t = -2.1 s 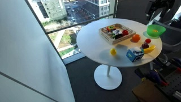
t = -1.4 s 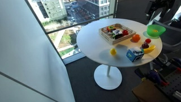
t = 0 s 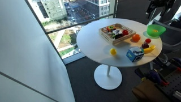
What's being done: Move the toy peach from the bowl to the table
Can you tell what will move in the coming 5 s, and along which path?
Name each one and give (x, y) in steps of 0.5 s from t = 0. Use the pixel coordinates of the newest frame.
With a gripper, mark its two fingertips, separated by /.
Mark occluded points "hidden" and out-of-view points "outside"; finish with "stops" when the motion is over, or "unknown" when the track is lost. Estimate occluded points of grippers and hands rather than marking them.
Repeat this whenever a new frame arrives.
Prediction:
gripper: (161, 16)/(148, 19) (161, 14)/(149, 17) (162, 13)/(151, 16) (161, 13)/(151, 15) (161, 13)/(151, 16) (164, 14)/(153, 16) (167, 14)/(156, 17) (166, 16)/(155, 18) (167, 20)/(156, 22) (169, 23)/(158, 24) (169, 24)/(159, 25)

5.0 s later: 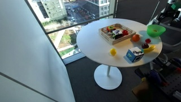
gripper: (169, 24)/(159, 25) (169, 24)/(159, 25) (169, 24)/(158, 25) (166, 24)/(156, 25) (165, 25)/(155, 26) (163, 27)/(153, 28) (160, 28)/(151, 29) (160, 29)/(150, 31) (159, 31)/(151, 32) (158, 31)/(151, 32) (158, 30)/(152, 30)

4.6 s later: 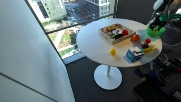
orange toy peach: (154, 32) (156, 30) (157, 27) (157, 23) (156, 22) (156, 22) (156, 22) (156, 22) (154, 22) (147, 22) (142, 26)
gripper: (158, 31)/(152, 32) (159, 29)/(152, 30) (161, 26)/(155, 27) (162, 22)/(155, 23) (159, 20)/(152, 21) (158, 20)/(152, 22) (160, 20)/(154, 22) (160, 20)/(154, 22) (157, 20)/(152, 22) (150, 20)/(145, 22) (144, 24)/(140, 26)

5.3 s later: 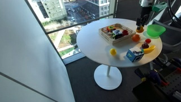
orange toy peach: (140, 29) (139, 34) (138, 36) (137, 38) (136, 40) (136, 41) (133, 43) (131, 43) (134, 44) (137, 43) (137, 44)
gripper: (142, 27)/(138, 30) (141, 32)/(138, 34) (140, 34)/(136, 37) (139, 36)/(135, 38) (138, 38)/(135, 40) (138, 39)/(134, 42) (139, 38)/(133, 42) (139, 37)/(133, 41) (140, 32)/(134, 36) (146, 28)/(139, 32) (154, 24)/(146, 28)

